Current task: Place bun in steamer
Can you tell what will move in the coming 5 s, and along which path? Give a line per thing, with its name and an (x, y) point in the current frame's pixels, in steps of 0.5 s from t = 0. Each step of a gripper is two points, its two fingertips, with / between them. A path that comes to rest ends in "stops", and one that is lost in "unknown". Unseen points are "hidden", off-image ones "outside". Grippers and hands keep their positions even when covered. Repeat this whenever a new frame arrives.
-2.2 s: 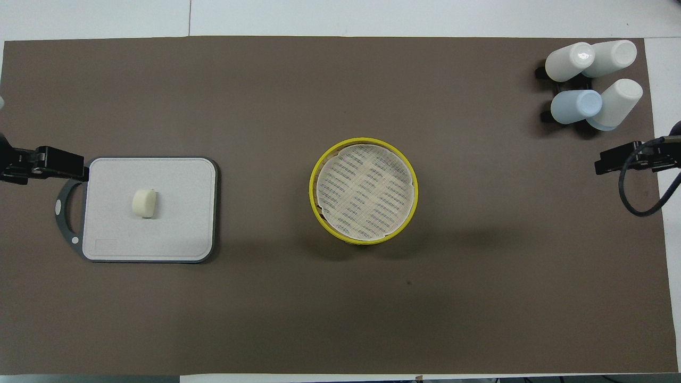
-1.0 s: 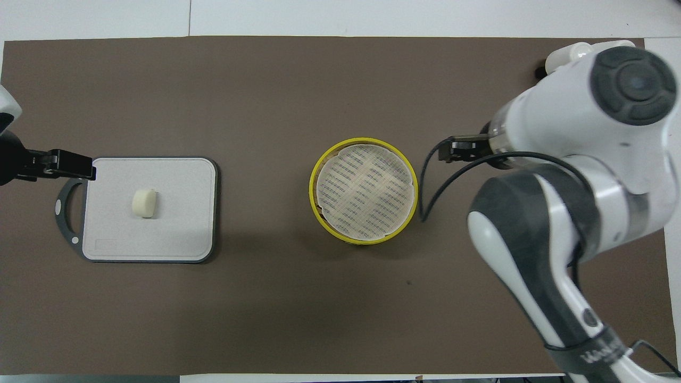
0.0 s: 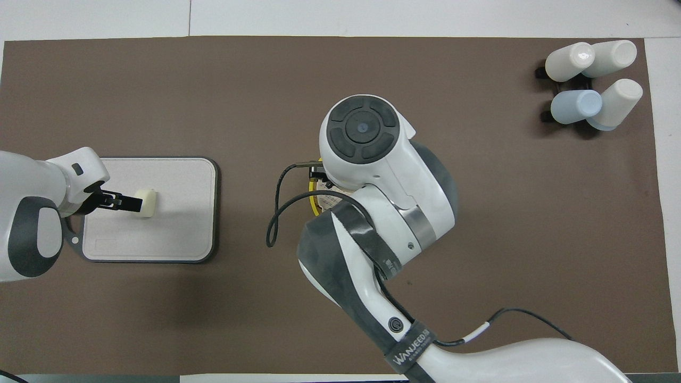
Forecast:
small white bun: (145, 202) (145, 202) (145, 202) (145, 202) (145, 199) (142, 193) (228, 169) hidden hidden hidden hidden
yellow-rimmed woven steamer lid: (364, 190) (364, 190) (364, 190) (364, 190) (384, 173) (418, 142) (506, 107) (551, 98) (550, 108) (547, 113) (548, 115)
robot's left gripper: (142, 202)/(103, 195) (155, 203)/(117, 195) (161, 206)/(125, 198) (160, 206)/(131, 199) (154, 204)/(139, 201) (151, 193)/(136, 191) (232, 163)/(215, 165) (340, 175)/(323, 179) (360, 192)/(344, 194) (359, 190)/(342, 192) (366, 186)/(329, 192)
robot's right gripper: (355, 177)/(314, 176) (333, 183)/(294, 183) (334, 183)/(297, 182) (328, 185)/(306, 185) (315, 185)/(311, 185) (361, 141)/(357, 141) (457, 100)/(453, 101) (505, 93)/(501, 93) (496, 103)/(492, 103) (492, 108)/(488, 108) (494, 110)/(489, 110)

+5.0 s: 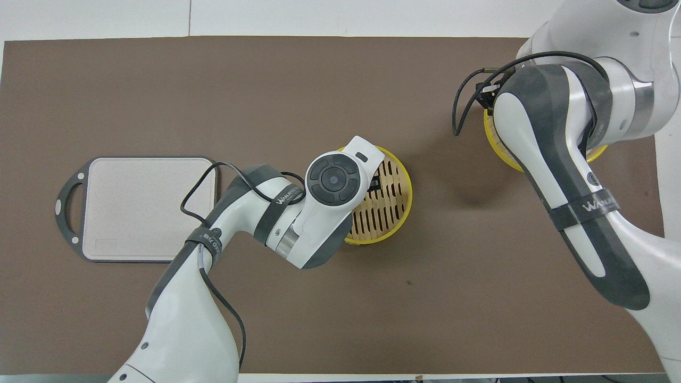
yellow-rimmed woven steamer lid: (548, 115) (527, 122) (417, 165) (369, 183) (367, 184) (365, 185) (366, 185) (366, 186) (365, 188) stops
robot's left gripper: (366, 185)/(328, 192) (307, 166)/(263, 179) (199, 166)/(148, 175) (126, 184)/(71, 186) (110, 196)/(54, 194) (115, 192)/(59, 190) (112, 186)/(55, 184) (105, 184)/(46, 181) (105, 183)/(47, 181) (99, 177)/(40, 175) (91, 173)/(31, 171)
robot's right gripper: (494, 110)/(489, 110) (463, 115)/(459, 115) (348, 159)/(344, 159) (311, 177)/(307, 177) (313, 177)/(309, 176) (313, 177)/(309, 176) (314, 177)/(310, 177) (314, 178)/(310, 178) (314, 181)/(310, 181) (326, 180)/(297, 176) (453, 110)/(407, 115)

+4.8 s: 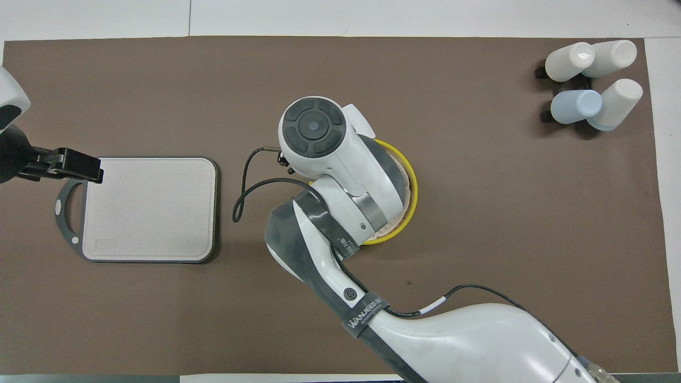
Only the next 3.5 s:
robot's right gripper: (391, 138)/(346, 136) (542, 97)/(494, 105) (605, 122)/(555, 126) (619, 168)/(568, 171) (632, 171)/(580, 174) (644, 170)/(590, 172) (647, 169)/(592, 172) (655, 168)/(599, 173)

